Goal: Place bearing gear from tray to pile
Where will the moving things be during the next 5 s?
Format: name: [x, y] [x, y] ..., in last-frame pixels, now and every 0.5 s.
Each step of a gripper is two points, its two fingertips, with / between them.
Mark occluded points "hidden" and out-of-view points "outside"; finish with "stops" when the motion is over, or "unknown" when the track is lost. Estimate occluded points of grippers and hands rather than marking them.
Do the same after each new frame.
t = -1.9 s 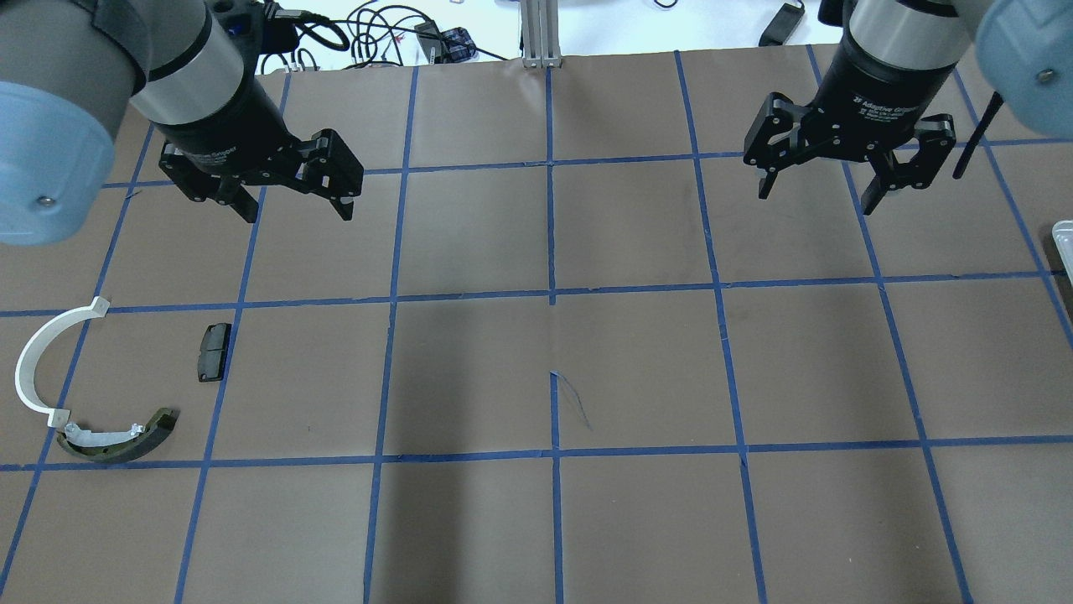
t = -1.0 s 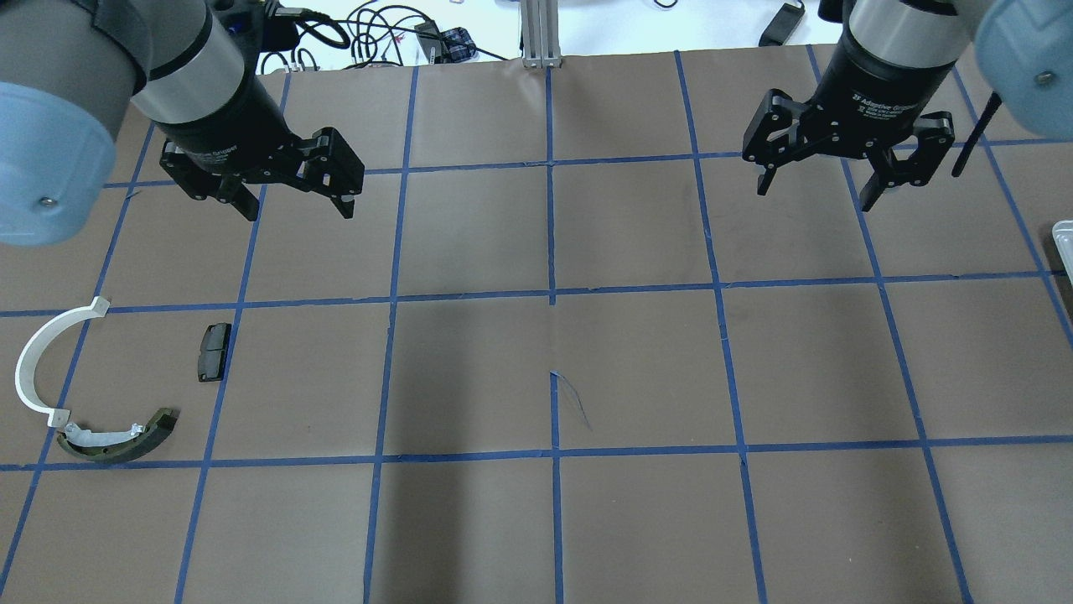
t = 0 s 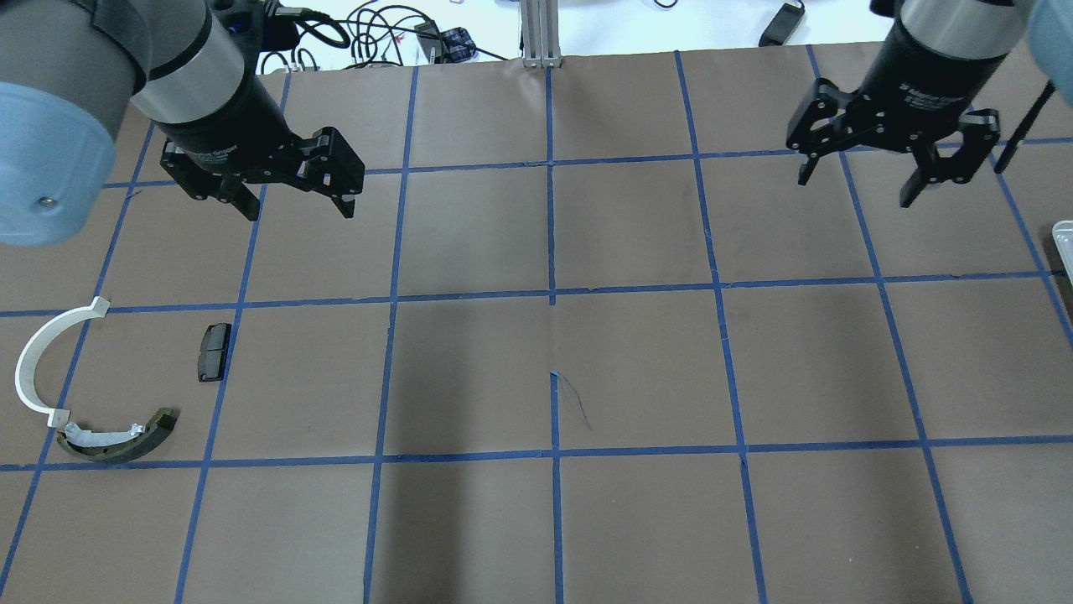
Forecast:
robot's right gripper: [876, 170]/[971, 197] [1020, 179]/outside outside outside outside outside outside outside outside [1022, 180]/[1042, 181] [786, 181]/[803, 183]

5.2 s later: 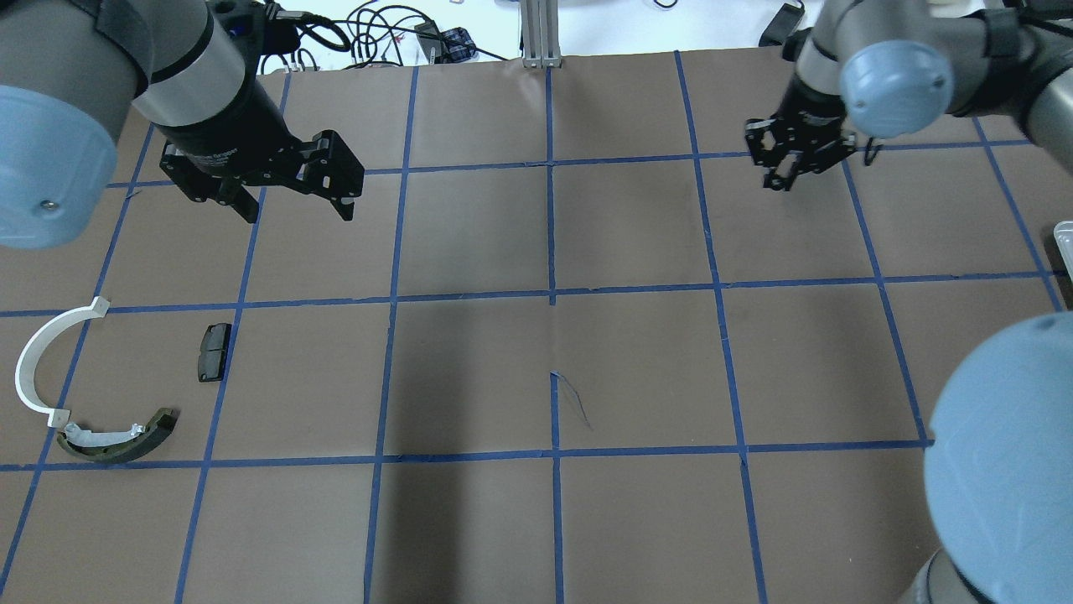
small black bearing gear: [776, 181] [599, 249] [554, 304] [540, 324] [540, 324] [540, 324] [540, 324] [540, 324] [536, 319] [524, 305] [410, 303]
robot's left gripper: [260, 215]/[346, 212] [261, 216]/[347, 212] [261, 219]/[346, 213] [273, 241]/[354, 236] [322, 277]/[390, 273] [407, 299]/[470, 292] [492, 336]/[552, 331] [506, 329]/[564, 326] [519, 330]/[553, 329] [520, 315]/[539, 314] [402, 288]/[421, 288]
robot's right gripper: [715, 193]/[732, 195] [590, 249]/[605, 250] [549, 305]/[565, 307] [540, 317]/[560, 319] [580, 251]/[641, 263] [767, 201]/[837, 209] [939, 215]/[1009, 210] [1025, 239]/outside outside outside outside

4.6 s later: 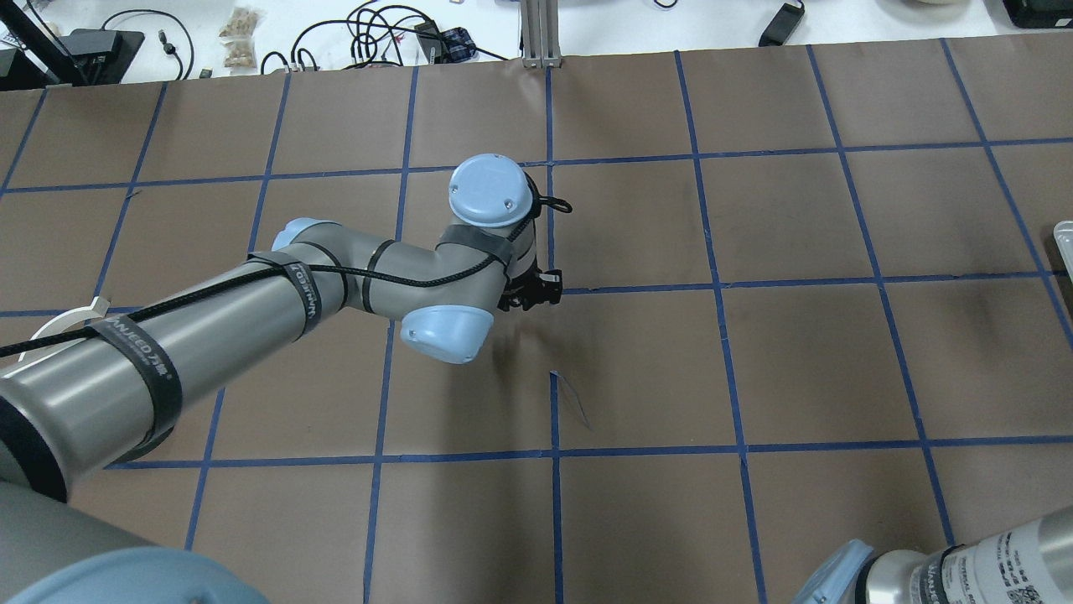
small black bearing gear: [521, 302] [372, 303] [223, 304] [193, 312] [190, 323] stops
robot's left gripper: [505, 307]/[524, 306] [359, 287]/[378, 287] [217, 305]/[235, 305] [175, 322]/[194, 322] [147, 310]/[190, 312] [149, 277]/[208, 280] [199, 240]/[267, 236] [237, 197]/[321, 194] [251, 177]/[336, 176] stops
robot's right gripper: outside outside outside outside outside outside outside outside outside [947, 246]/[947, 238] [782, 230]/[785, 223]

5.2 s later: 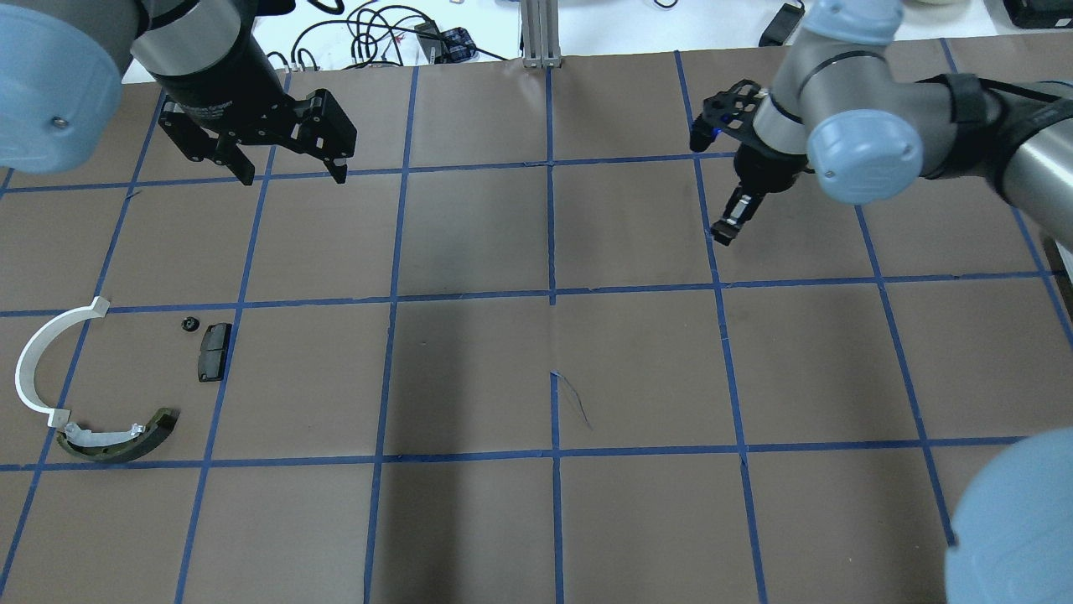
small black bearing gear: [721, 235] [631, 266] [520, 329] [507, 344] [496, 356] [496, 356] [496, 356] [496, 356] [496, 356] [483, 350] [435, 331]
robot's left gripper: [255, 178]/[339, 176] [255, 179]/[339, 176] [255, 178]/[339, 177] [271, 202]/[350, 200] [310, 253]/[380, 251] [403, 302]/[466, 293] [469, 359]/[530, 346] [473, 361]/[532, 350] [472, 366]/[528, 356] [484, 366]/[518, 360] [481, 351]/[499, 347]
robot's right gripper: [726, 240]/[730, 234] [607, 284]/[613, 278] [541, 328]/[548, 322] [510, 341]/[525, 328] [542, 306]/[588, 271] [698, 235]/[760, 216] [814, 206]/[900, 203] [826, 194]/[917, 193] [780, 213]/[869, 208] [765, 223]/[854, 216] [763, 224]/[853, 217]

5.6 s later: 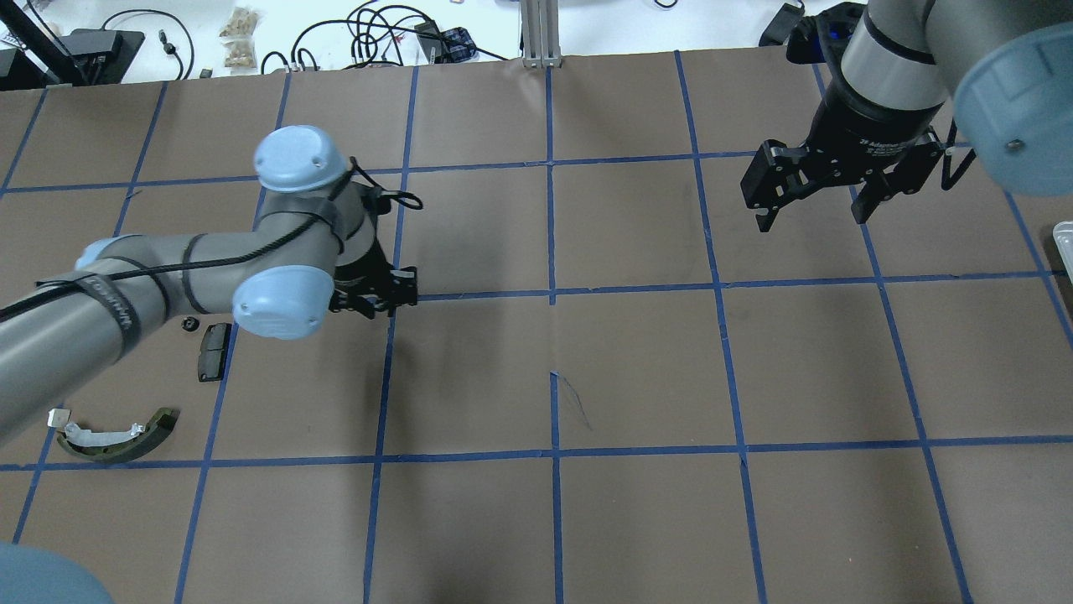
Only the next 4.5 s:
small black bearing gear: [381, 309] [247, 314] [185, 313] [171, 309] [166, 314] stops
robot's left gripper: [378, 316]/[397, 314] [236, 321]/[255, 322] [178, 320]/[196, 322] [165, 312]/[183, 313] [154, 317]/[174, 318] [120, 300]/[179, 304] [94, 251]/[162, 251] [169, 203]/[250, 196] [234, 195]/[321, 185] [248, 193]/[336, 185]

